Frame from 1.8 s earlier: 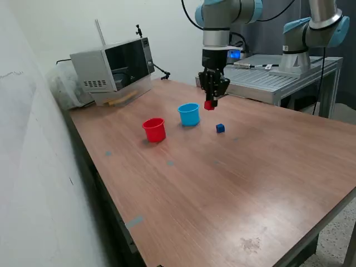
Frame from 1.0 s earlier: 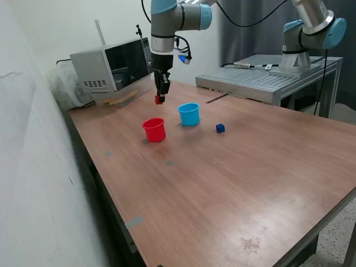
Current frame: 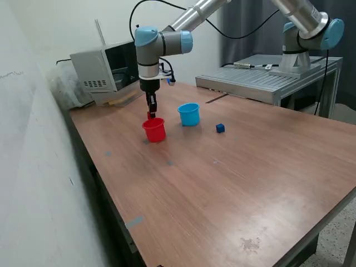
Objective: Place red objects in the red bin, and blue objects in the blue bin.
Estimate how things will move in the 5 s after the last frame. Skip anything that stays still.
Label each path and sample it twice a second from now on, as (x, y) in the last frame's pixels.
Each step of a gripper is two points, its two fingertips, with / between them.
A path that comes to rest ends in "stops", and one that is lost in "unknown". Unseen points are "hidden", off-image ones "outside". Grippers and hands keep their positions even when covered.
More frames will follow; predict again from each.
gripper: (153, 115)/(153, 115) (154, 118)/(154, 118) (154, 108)/(157, 119) (165, 80)/(169, 89) (196, 68)/(203, 76) (218, 79)/(228, 87) (218, 100)/(228, 109) (219, 109)/(230, 118) (222, 111)/(233, 120) (223, 112)/(234, 121) (222, 115)/(233, 124)

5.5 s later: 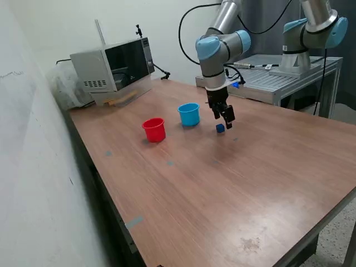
blue cube: (220, 129) (220, 129) (220, 129) (220, 129) (220, 129) (220, 129) (218, 126) (210, 112) (199, 100) (193, 94) (194, 95)
gripper: (219, 118)/(230, 127) (218, 120)/(229, 129) (217, 121)/(228, 130) (215, 122)/(225, 131) (215, 122)/(226, 131) (222, 129)/(222, 129) (222, 129)/(222, 129) (214, 115)/(214, 115) (198, 98)/(198, 98) (194, 95)/(194, 95) (197, 97)/(197, 97)

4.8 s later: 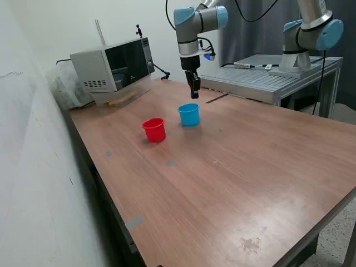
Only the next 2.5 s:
gripper: (196, 96)/(196, 96) (196, 98)/(196, 98) (193, 93)/(198, 100) (195, 82)/(201, 88) (217, 43)/(229, 45) (261, 15)/(279, 15)

